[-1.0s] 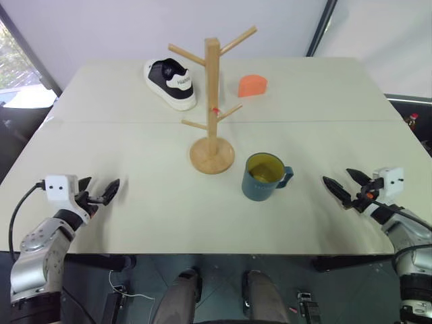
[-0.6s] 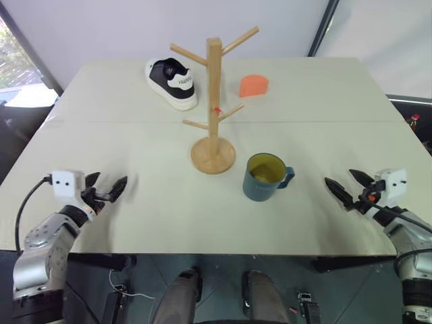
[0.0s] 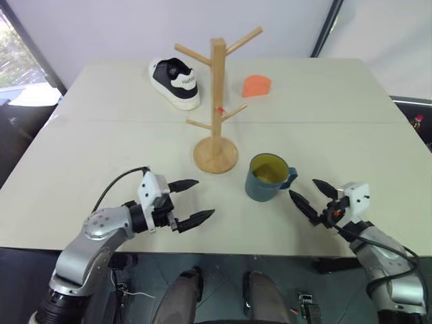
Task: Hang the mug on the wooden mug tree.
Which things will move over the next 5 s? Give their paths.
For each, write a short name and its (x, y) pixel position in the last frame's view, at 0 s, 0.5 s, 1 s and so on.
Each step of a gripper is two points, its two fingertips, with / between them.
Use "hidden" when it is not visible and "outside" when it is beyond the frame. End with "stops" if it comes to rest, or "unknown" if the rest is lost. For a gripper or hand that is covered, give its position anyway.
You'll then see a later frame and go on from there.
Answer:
blue mug with yellow interior: (267, 177) (267, 177) (267, 177) (255, 166) (239, 152) (225, 140) (214, 137) (203, 136) (202, 135) (192, 131) (204, 133)
left gripper: (199, 182)/(215, 210) (205, 179)/(220, 209) (207, 182)/(222, 214) (192, 172)/(209, 201) (174, 159)/(194, 185) (160, 148)/(181, 172) (160, 146)/(181, 170) (159, 143)/(181, 166) (156, 136)/(178, 159) (157, 134)/(180, 159) (148, 134)/(172, 156)
right gripper: (289, 190)/(313, 179) (286, 188)/(311, 178) (279, 184)/(302, 170) (268, 162)/(281, 153) (253, 137)/(261, 132) (239, 117)/(243, 113) (226, 115)/(230, 112) (215, 113)/(219, 110) (213, 113)/(218, 109) (211, 128)/(225, 110) (237, 120)/(258, 95)

